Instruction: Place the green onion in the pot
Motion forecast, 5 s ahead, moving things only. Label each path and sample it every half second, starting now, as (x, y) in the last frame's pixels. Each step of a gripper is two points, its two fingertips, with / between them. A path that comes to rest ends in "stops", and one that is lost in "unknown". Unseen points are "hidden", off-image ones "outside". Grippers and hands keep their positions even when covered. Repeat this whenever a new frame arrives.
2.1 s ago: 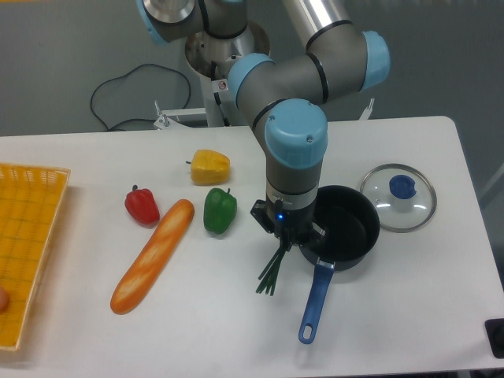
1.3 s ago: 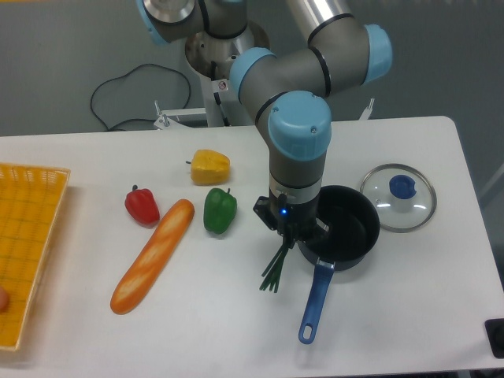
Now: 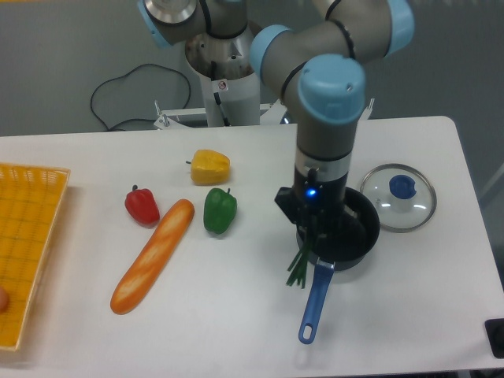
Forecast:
green onion: (304, 252) (324, 250) (332, 250) (339, 249) (344, 250) (348, 253) (353, 255) (355, 257) (353, 257) (350, 258) (342, 259)
gripper: (317, 240)/(312, 239) (334, 242)/(329, 241) (340, 245)/(335, 243) (344, 245)/(339, 243) (348, 253)/(343, 251) (356, 252)/(351, 251) (355, 263)/(350, 261) (361, 264)/(355, 262) (364, 266)/(359, 264) (354, 268)/(349, 266) (342, 271)/(336, 269)

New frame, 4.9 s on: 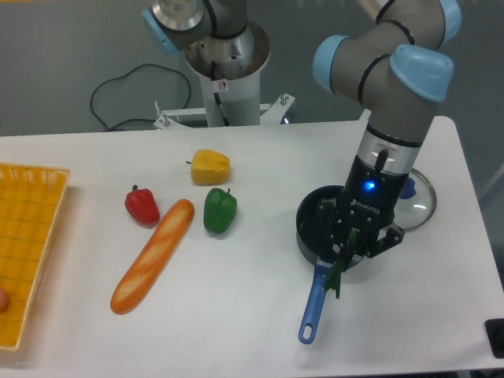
green onion: (343, 258) (335, 262) (335, 265) (332, 263) (331, 262) (331, 261) (330, 258) (324, 254) (319, 256) (315, 255) (313, 254)
gripper: (344, 270)/(339, 267) (335, 274)/(330, 271) (336, 275)/(332, 272) (331, 272)/(326, 269) (329, 272)/(325, 269) (329, 271)/(324, 268) (327, 268)/(322, 265) (322, 267)/(317, 264) (317, 266)/(312, 263) (314, 266)/(310, 263) (313, 264)/(309, 261)

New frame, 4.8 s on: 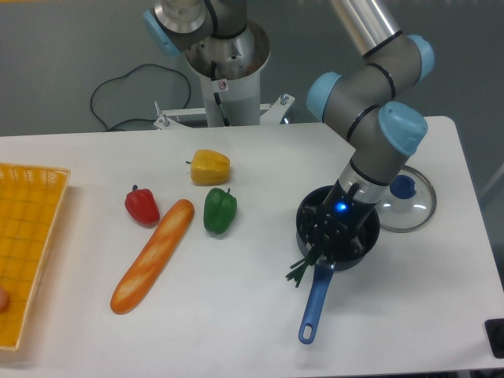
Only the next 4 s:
gripper: (312, 264)/(308, 261) (311, 263)/(307, 259) (310, 264)/(306, 261) (313, 264)/(309, 260) (313, 262)/(309, 258) (313, 262)/(307, 257) (312, 260)/(306, 255) (314, 262)/(306, 254) (332, 270)/(299, 239)

